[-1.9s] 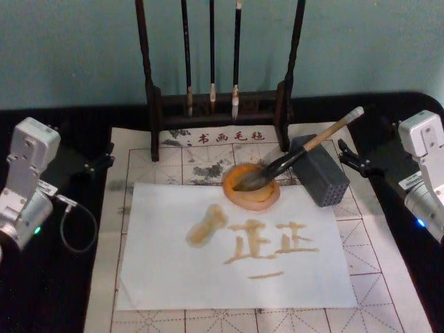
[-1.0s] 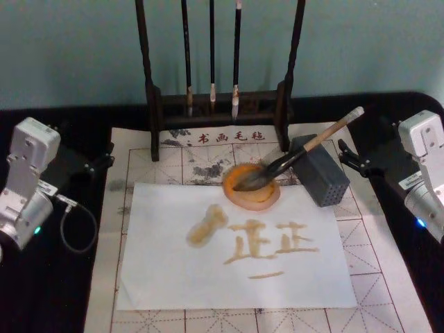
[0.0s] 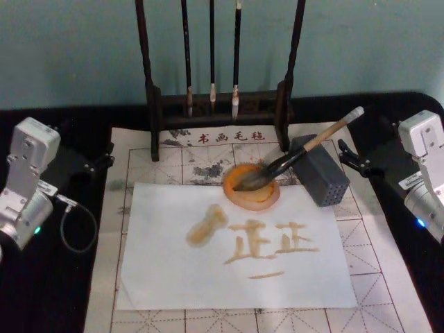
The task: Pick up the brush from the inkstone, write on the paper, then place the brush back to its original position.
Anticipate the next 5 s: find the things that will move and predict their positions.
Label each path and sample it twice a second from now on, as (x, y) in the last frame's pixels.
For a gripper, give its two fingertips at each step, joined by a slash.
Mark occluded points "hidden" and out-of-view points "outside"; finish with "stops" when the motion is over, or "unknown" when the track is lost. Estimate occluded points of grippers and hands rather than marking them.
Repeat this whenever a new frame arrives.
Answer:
robot's right gripper: (342, 141)/(382, 119) (342, 141)/(382, 119) (341, 140)/(380, 123) (334, 139)/(368, 140) (335, 124)/(363, 137) (326, 115)/(350, 133) (320, 113)/(341, 135) (319, 113)/(338, 137) (321, 109)/(340, 133) (321, 109)/(340, 133) (324, 113)/(336, 129)

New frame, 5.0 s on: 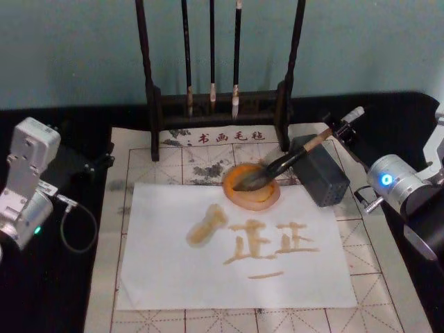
large calligraphy brush with wooden handle: (297, 153) (296, 152) (296, 152) (300, 145) (304, 131) (303, 124) (299, 126) (295, 136) (295, 158) (296, 181) (299, 200)
robot's right gripper: (324, 113)/(336, 129) (329, 119)/(333, 124) (329, 120)/(333, 124) (331, 111)/(335, 115) (331, 92)/(336, 95) (324, 80)/(331, 80) (311, 86)/(318, 84) (300, 101)/(307, 96) (300, 123)/(307, 117) (298, 151)/(303, 143) (302, 167)/(307, 158)

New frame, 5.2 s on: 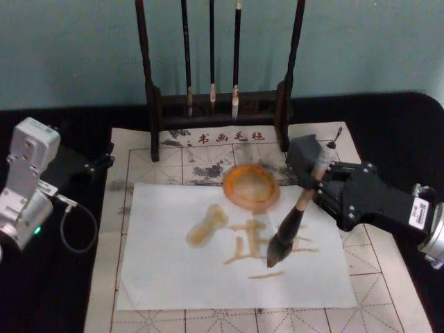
large calligraphy brush with wooden handle: (300, 207) (299, 215) (297, 220) (295, 223) (295, 230) (298, 237) (299, 242) (302, 238) (304, 203) (303, 178) (301, 157)
robot's right gripper: (303, 174)/(307, 166) (301, 183)/(305, 175) (298, 189)/(302, 180) (295, 192)/(299, 183) (294, 203)/(298, 194) (297, 210)/(301, 200) (299, 216)/(302, 205) (302, 214)/(306, 204) (310, 172)/(315, 163) (322, 107)/(328, 105) (331, 91)/(336, 92)

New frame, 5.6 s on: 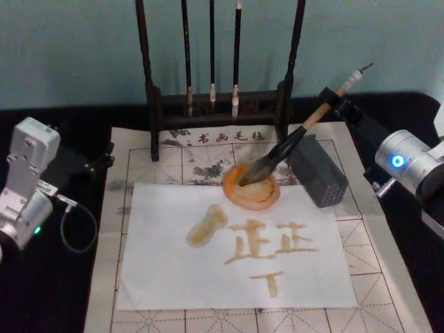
large calligraphy brush with wooden handle: (299, 132) (298, 136) (297, 139) (296, 142) (295, 144) (296, 145) (296, 145) (296, 146) (296, 150) stops
robot's right gripper: (327, 92)/(331, 96) (328, 97)/(332, 102) (325, 102)/(329, 106) (323, 106)/(328, 110) (323, 108)/(328, 112) (324, 110)/(329, 114) (324, 110)/(328, 115) (324, 110)/(328, 115) (318, 105)/(331, 118) (314, 101)/(336, 123) (314, 101)/(337, 124)

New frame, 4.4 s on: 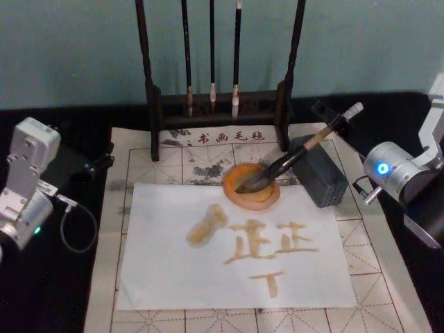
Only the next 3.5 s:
robot's right gripper: (314, 102)/(336, 122) (314, 101)/(336, 123) (322, 110)/(344, 133) (333, 122)/(355, 145) (330, 134)/(361, 141) (312, 166)/(348, 155) stops

